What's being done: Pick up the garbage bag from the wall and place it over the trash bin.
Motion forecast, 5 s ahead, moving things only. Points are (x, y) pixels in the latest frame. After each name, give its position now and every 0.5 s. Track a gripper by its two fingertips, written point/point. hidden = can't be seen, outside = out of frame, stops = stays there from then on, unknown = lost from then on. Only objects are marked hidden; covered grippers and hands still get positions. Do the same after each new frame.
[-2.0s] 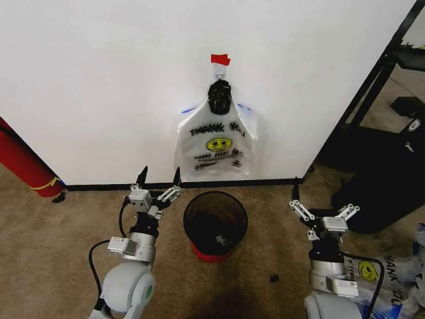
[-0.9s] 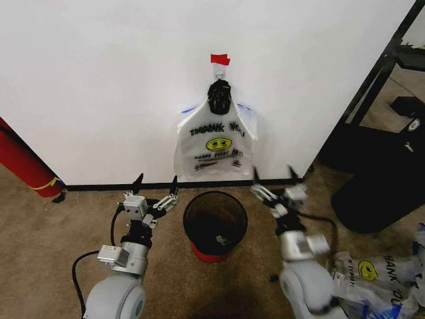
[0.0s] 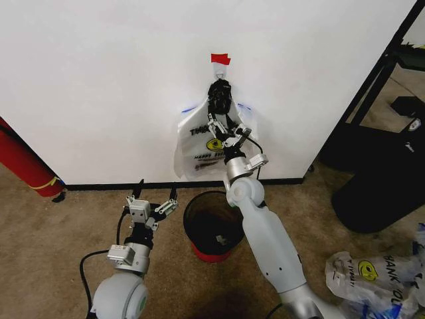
translucent smiley plastic bag with blue handles: (216, 140) (216, 140) (216, 140) (216, 139) (218, 140) (224, 146) (231, 153) (230, 152) (227, 150) stops
robot's left gripper: (144, 181)/(174, 183) (144, 182)/(174, 184) (144, 184)/(174, 186) (142, 182)/(172, 185) (138, 180)/(170, 182) (140, 179)/(172, 180) (139, 176)/(171, 177) stops
robot's right gripper: (226, 115)/(211, 108) (222, 108)/(215, 104) (220, 105)/(220, 105) (222, 117)/(222, 117) (237, 152)/(237, 152) (244, 199)/(244, 199) (247, 224)/(247, 224) (255, 200)/(255, 200) (260, 195)/(253, 200) (273, 181)/(252, 196) (247, 159)/(227, 177)

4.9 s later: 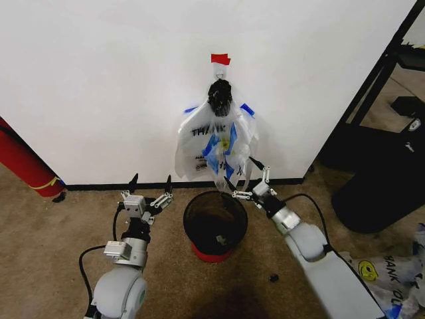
translucent smiley plastic bag with blue handles: (226, 150) (226, 150) (225, 150) (226, 150) (226, 150) (225, 150) (225, 150) (222, 152) (213, 163) (201, 183) (205, 173)
robot's left gripper: (138, 175)/(169, 176) (138, 175)/(168, 176) (137, 176)/(167, 177) (143, 173)/(174, 175) (191, 171)/(217, 176) (208, 159)/(226, 162) (212, 162)/(216, 163) (198, 159)/(198, 159) (167, 183)/(167, 183) (144, 191)/(144, 191) (157, 175)/(157, 175)
robot's right gripper: (248, 159)/(227, 178) (240, 157)/(225, 173) (237, 160)/(232, 167) (246, 162)/(246, 162) (252, 157)/(252, 157) (246, 160)/(246, 160) (247, 158)/(246, 158) (250, 160)/(250, 160) (252, 189)/(252, 189) (250, 208)/(250, 208) (259, 182)/(259, 182)

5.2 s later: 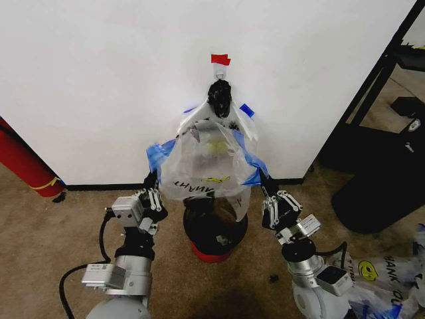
translucent smiley plastic bag with blue handles: (208, 166) (207, 169) (206, 171) (206, 175) (210, 185) (207, 186) (191, 174) (211, 186) (214, 199) (214, 198) (214, 204)
robot's left gripper: (154, 170)/(154, 170) (159, 189)/(159, 189) (163, 193)/(163, 192) (153, 165)/(153, 165) (154, 148)/(154, 148) (157, 154)/(157, 154) (152, 145)/(152, 145) (163, 148)/(163, 148) (163, 161)/(163, 161) (167, 165)/(167, 165) (179, 188)/(179, 188)
robot's right gripper: (262, 174)/(261, 174) (265, 170)/(265, 170) (262, 177)/(262, 177) (256, 176)/(256, 176) (262, 176)/(261, 176) (269, 169)/(269, 169) (242, 183)/(241, 183) (262, 174)/(262, 174) (268, 175)/(268, 175) (264, 173)/(264, 173) (252, 202)/(252, 202)

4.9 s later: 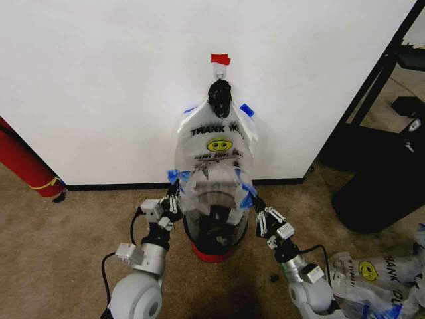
translucent smiley plastic bag with blue handles: (213, 202) (217, 214) (212, 222) (210, 227) (211, 228) (214, 232) stops
robot's left gripper: (177, 180)/(177, 180) (183, 213)/(183, 213) (166, 227)/(166, 227) (161, 239)/(162, 239) (163, 244)/(163, 244) (166, 243)/(166, 244) (171, 247)/(171, 247) (169, 257)/(178, 265) (185, 217)/(213, 240) (195, 184)/(223, 205) (206, 172)/(226, 196)
robot's right gripper: (252, 194)/(252, 194) (256, 231)/(256, 231) (255, 257)/(255, 257) (261, 255)/(261, 255) (255, 251)/(255, 251) (260, 243)/(260, 243) (255, 232)/(254, 232) (281, 244)/(266, 252) (289, 205)/(261, 223) (311, 161)/(274, 174) (306, 170)/(275, 182)

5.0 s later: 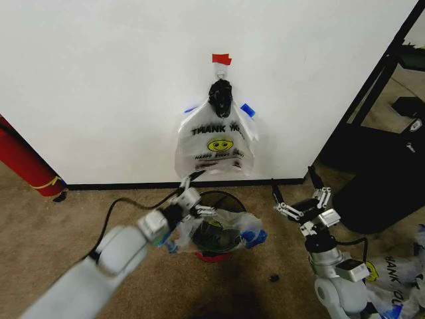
translucent smiley plastic bag with blue handles: (212, 231) (212, 231) (213, 230) (213, 227) (212, 225) (211, 222) (209, 225) (206, 227) (203, 228) stops
black mesh trash bin with red base: (215, 226) (215, 226) (215, 225) (213, 224) (206, 221) (200, 218) (196, 223) (193, 226) stops
robot's left gripper: (206, 172)/(226, 196) (224, 177)/(235, 198) (215, 181)/(222, 200) (217, 192)/(220, 200) (201, 200)/(202, 201) (182, 203)/(182, 203) (164, 216)/(165, 216) (167, 218)/(168, 218) (155, 189)/(169, 189) (204, 191)/(225, 212) (195, 190)/(209, 203)
robot's right gripper: (306, 170)/(275, 182) (318, 179)/(284, 191) (302, 191)/(270, 211) (296, 200)/(266, 222) (295, 202)/(265, 223) (290, 199)/(261, 221) (293, 199)/(265, 219) (288, 199)/(261, 218) (283, 202)/(256, 219) (277, 204)/(251, 219) (277, 202)/(250, 216)

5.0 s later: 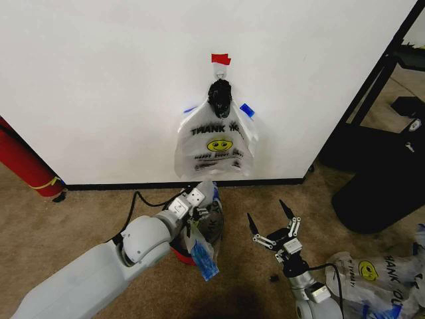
translucent smiley plastic bag with blue handles: (203, 228) (202, 226) (201, 225) (199, 223) (198, 222) (199, 223) (199, 225) (201, 229) (206, 232) (213, 231) (220, 228)
black mesh trash bin with red base: (191, 227) (191, 227) (191, 227) (191, 227) (191, 227) (191, 227) (191, 227) (194, 231) (206, 234) (217, 234) (225, 232)
robot's left gripper: (195, 190)/(209, 203) (190, 192)/(194, 195) (184, 199)/(185, 199) (178, 199)/(178, 199) (177, 200)/(177, 200) (181, 201)/(181, 201) (180, 203)/(181, 203) (183, 207)/(183, 207) (175, 200)/(175, 200) (174, 207)/(176, 208) (172, 189)/(186, 201)
robot's right gripper: (277, 202)/(250, 216) (269, 204)/(243, 217) (245, 213)/(224, 221) (238, 207)/(217, 209) (230, 204)/(210, 206) (219, 210)/(200, 214) (216, 215)/(207, 216) (216, 216)/(216, 216) (231, 214)/(231, 214) (242, 219)/(242, 219) (251, 205)/(250, 205)

